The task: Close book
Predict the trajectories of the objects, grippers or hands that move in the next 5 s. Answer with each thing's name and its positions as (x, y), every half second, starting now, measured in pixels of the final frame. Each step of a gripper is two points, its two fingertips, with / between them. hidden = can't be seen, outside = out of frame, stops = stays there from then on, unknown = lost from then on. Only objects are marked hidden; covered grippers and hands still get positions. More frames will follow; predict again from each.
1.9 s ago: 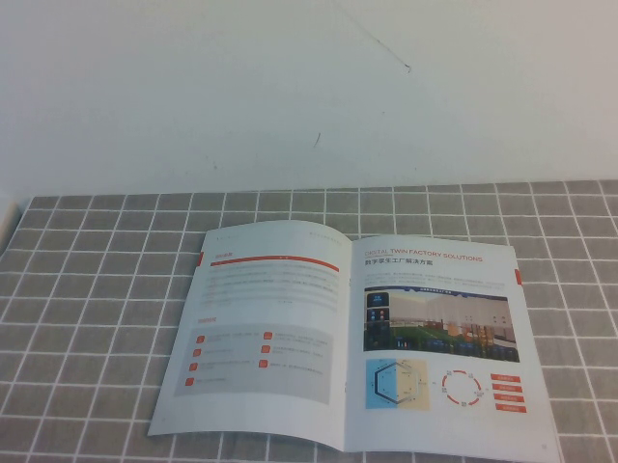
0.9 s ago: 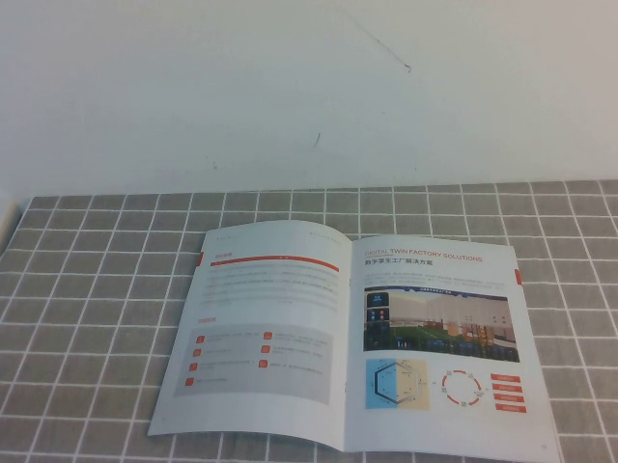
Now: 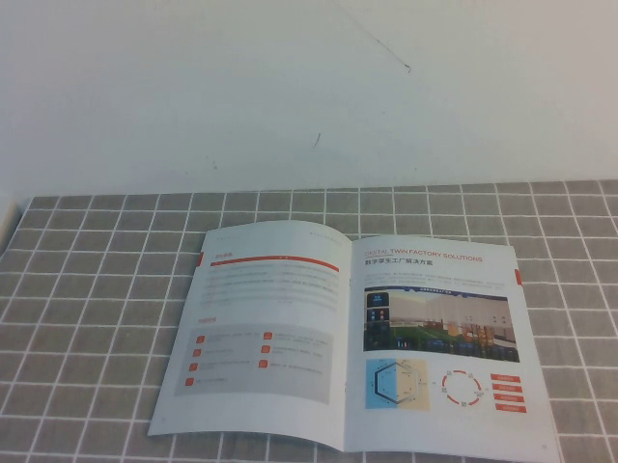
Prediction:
left gripper: outside (4, 383)/(9, 388) (12, 387)/(21, 392) (10, 359)/(20, 364) (14, 335)/(24, 340) (42, 320)/(50, 327) (69, 305)/(75, 314) (98, 293)/(102, 304) (135, 291)/(137, 304) (165, 292)/(165, 306) (183, 298)/(183, 311)

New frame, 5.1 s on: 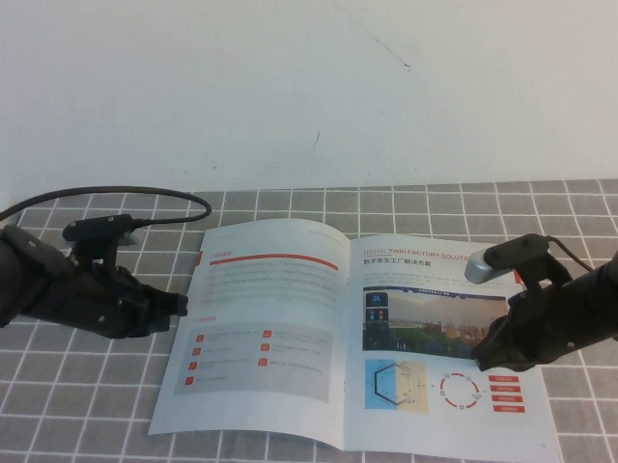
white brochure book: (352, 342) (352, 342) (352, 342) (370, 342) (404, 339) (442, 333) (443, 350) stops
left gripper: (185, 299)/(185, 312) (206, 298)/(206, 310) (214, 303)/(213, 315) (238, 313)/(236, 326) (295, 321)/(293, 335) (383, 308)/(379, 325) (366, 278)/(362, 294) (280, 294)/(282, 307) (194, 310)/(202, 321) (142, 334)/(154, 344) (144, 360)/(157, 369)
right gripper: (474, 352)/(482, 367) (474, 352)/(482, 367) (474, 352)/(482, 367) (474, 352)/(482, 367) (474, 352)/(482, 367) (486, 337)/(494, 355) (560, 240)/(574, 271) outside outside outside outside

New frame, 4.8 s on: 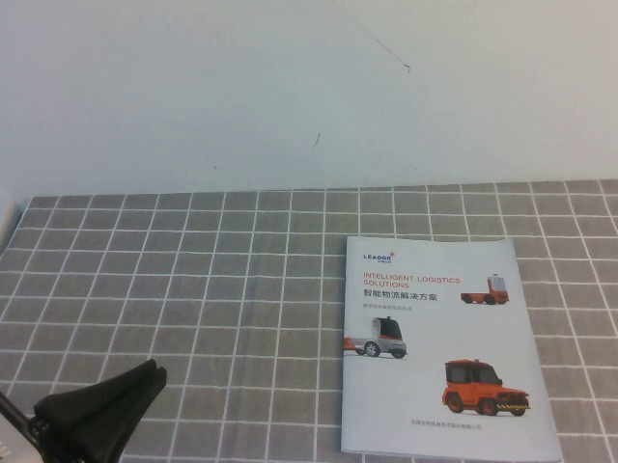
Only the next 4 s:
left gripper: (153, 362)/(165, 371) (127, 355)/(140, 365) (106, 350)/(120, 360) outside outside outside outside outside outside

